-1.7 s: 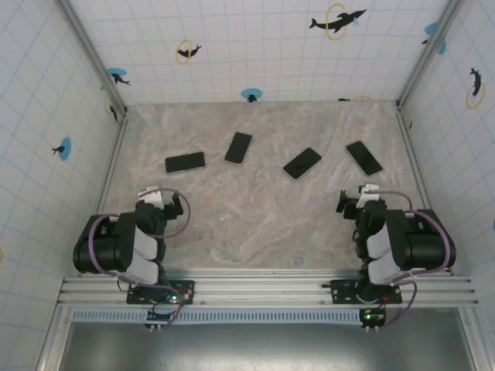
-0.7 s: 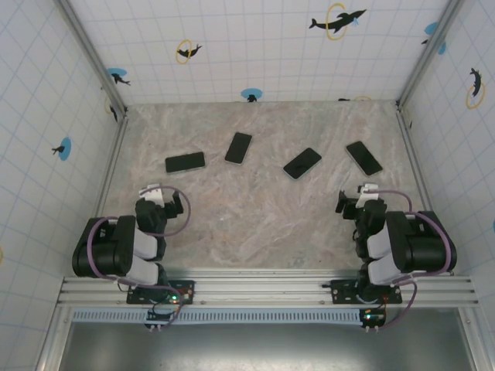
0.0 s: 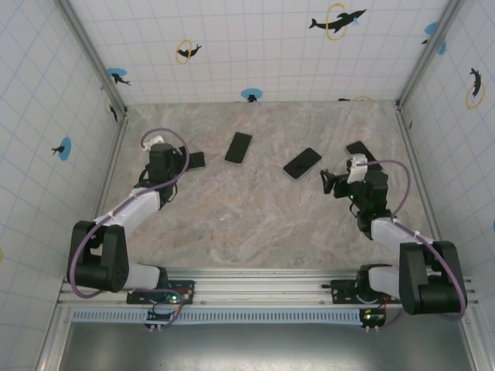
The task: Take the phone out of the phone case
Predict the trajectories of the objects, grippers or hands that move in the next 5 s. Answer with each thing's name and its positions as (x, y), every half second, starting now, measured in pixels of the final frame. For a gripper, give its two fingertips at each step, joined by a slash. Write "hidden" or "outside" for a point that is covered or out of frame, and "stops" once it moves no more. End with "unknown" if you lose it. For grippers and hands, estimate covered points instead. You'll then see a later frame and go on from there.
black smartphone: (185, 162) (185, 162) (185, 162) (185, 162) (185, 162) (185, 162) (185, 165) (186, 169) (186, 166) (198, 164) (216, 162)
clear phone case with white ring: (185, 162) (185, 162) (185, 162) (185, 162) (185, 162) (185, 162) (185, 165) (186, 169) (186, 166) (198, 164) (216, 162)
robot's left gripper: (162, 162)/(185, 150) (170, 173)/(186, 152) (175, 173)/(185, 150) (177, 171)/(181, 148) (180, 175)/(183, 154) (179, 175)/(182, 155) (180, 176)/(184, 157) (180, 179)/(185, 163) (180, 176)/(187, 160) (192, 163)/(204, 146) (216, 161)/(231, 144)
robot's right gripper: (321, 171)/(346, 167) (291, 163)/(311, 155) (283, 162)/(302, 154) (282, 164)/(301, 156) (283, 163)/(300, 158) (281, 164)/(297, 160) (280, 166)/(296, 162) (281, 164)/(296, 161) (279, 160)/(293, 159) (264, 164)/(275, 166) (246, 168)/(252, 170)

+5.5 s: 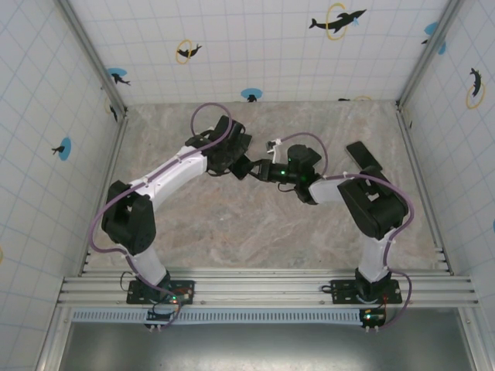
black smartphone: (234, 161) (239, 149) (244, 137) (248, 130) (249, 125) (252, 120) (256, 114) (259, 115) stops
clear phone case with white ring: (234, 161) (239, 149) (244, 137) (248, 130) (249, 125) (252, 120) (256, 114) (259, 115) stops
robot's left gripper: (224, 163)/(239, 148) (217, 156)/(237, 139) (221, 133)/(232, 121) (238, 123)/(241, 116) (243, 118)/(244, 117) (242, 109)/(242, 108) (247, 106)/(247, 104) (251, 108)/(251, 107) (253, 109)/(253, 107) (258, 112)/(258, 110) (258, 107)/(258, 105)
robot's right gripper: (242, 167)/(244, 167) (244, 162)/(245, 163) (253, 147)/(253, 148) (257, 141)/(257, 142) (257, 139)/(257, 141) (259, 139)/(259, 143) (261, 140)/(262, 141) (262, 139)/(262, 139) (263, 139)/(263, 140) (267, 145)/(268, 145) (276, 148)/(279, 147)

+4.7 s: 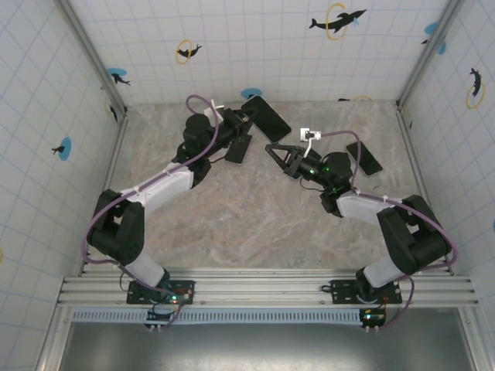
black smartphone: (266, 119) (260, 115) (259, 127) (259, 139) (259, 144) (259, 144) (259, 144) (260, 146) (259, 148) stops
clear phone case with white ring: (266, 119) (260, 115) (259, 126) (259, 138) (259, 142) (259, 142) (259, 142) (260, 144) (259, 146) stops
robot's left gripper: (258, 112)/(258, 110) (255, 105)/(255, 104) (257, 127)/(258, 129) (258, 133)/(259, 134) (259, 133)/(259, 134) (259, 132)/(259, 134) (259, 132)/(259, 133) (259, 134)/(260, 135) (259, 136)/(259, 137) (259, 136)/(259, 138) (264, 140)/(264, 141)
robot's right gripper: (268, 146)/(268, 146) (279, 154)/(284, 150) (276, 162)/(279, 151) (266, 171)/(266, 165) (264, 167)/(264, 163) (265, 167)/(265, 163) (266, 168)/(265, 163) (266, 170)/(266, 167) (265, 172)/(265, 169) (264, 173)/(264, 170) (265, 157)/(265, 155)

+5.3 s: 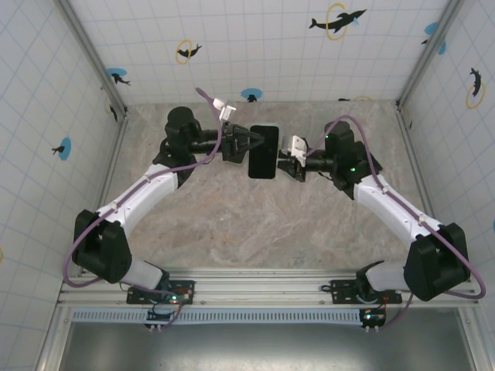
robot's left gripper: (264, 138)/(264, 140) (261, 134)/(261, 136) (261, 134)/(261, 136) (261, 134)/(261, 135) (261, 134)/(261, 136) (263, 134)/(263, 136) (274, 155)/(274, 156) (267, 141)/(267, 142) (266, 131)/(266, 132) stops
robot's right gripper: (267, 163)/(268, 156) (267, 180)/(268, 170) (265, 177)/(265, 171) (264, 175)/(264, 172) (263, 175)/(263, 172) (264, 170)/(264, 168) (272, 137)/(272, 136) (274, 157)/(278, 147) (272, 174)/(272, 162) (269, 174)/(269, 167) (268, 172)/(268, 169)

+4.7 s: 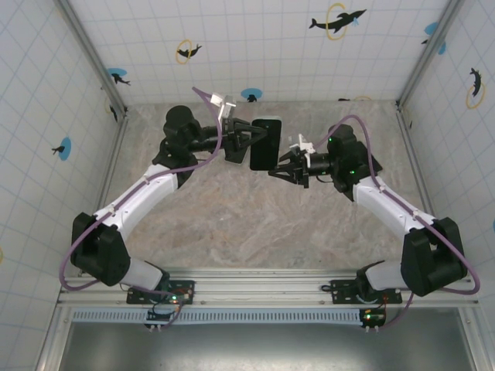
black smartphone: (265, 145) (264, 143) (266, 143) (267, 141) (265, 136) (262, 130) stops
clear phone case with white ring: (265, 143) (264, 142) (266, 141) (267, 140) (265, 134) (262, 129) stops
robot's left gripper: (266, 132)/(266, 133) (266, 132)/(266, 133) (264, 126)/(264, 128) (281, 158)/(281, 159) (264, 127)/(265, 127) (255, 117)/(255, 117) stops
robot's right gripper: (268, 173)/(268, 166) (268, 171)/(268, 168) (267, 158)/(267, 155) (278, 120)/(278, 120) (288, 137)/(293, 132) (285, 142)/(288, 141) (285, 139)/(287, 139) (276, 144)/(277, 146) (288, 138)/(289, 140) (293, 135)/(293, 137) (288, 138)/(289, 140)

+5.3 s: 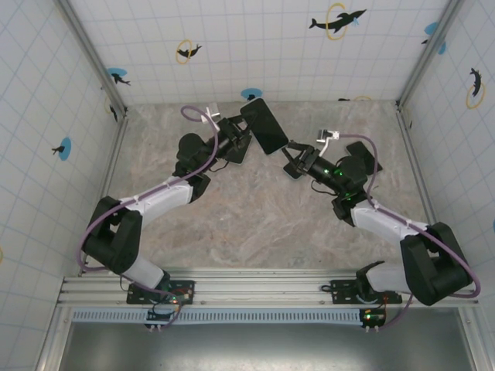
black smartphone: (265, 126) (266, 127) (276, 122) (288, 114) (286, 118) (287, 119) (285, 124) (282, 128) (257, 132) (228, 137) (198, 142)
clear phone case with white ring: (265, 126) (266, 127) (276, 122) (288, 115) (286, 119) (287, 120) (285, 124) (282, 129) (270, 134) (257, 140) (244, 145)
robot's left gripper: (257, 115)/(257, 114) (260, 116)/(260, 115) (264, 128)/(264, 119) (273, 147)/(274, 136) (288, 146)/(286, 136) (289, 146)/(287, 136) (288, 145)/(286, 136) (282, 138)/(281, 134) (281, 136)/(280, 134) (254, 134)/(254, 133) (200, 147)/(200, 146)
robot's right gripper: (280, 143)/(281, 145) (278, 141)/(278, 142) (283, 137)/(283, 137) (295, 129)/(295, 130) (293, 134)/(293, 135) (293, 135)/(293, 136) (294, 138)/(294, 138) (288, 145)/(288, 146) (288, 148)/(289, 149) (279, 144)/(280, 145) (256, 148)/(257, 149)

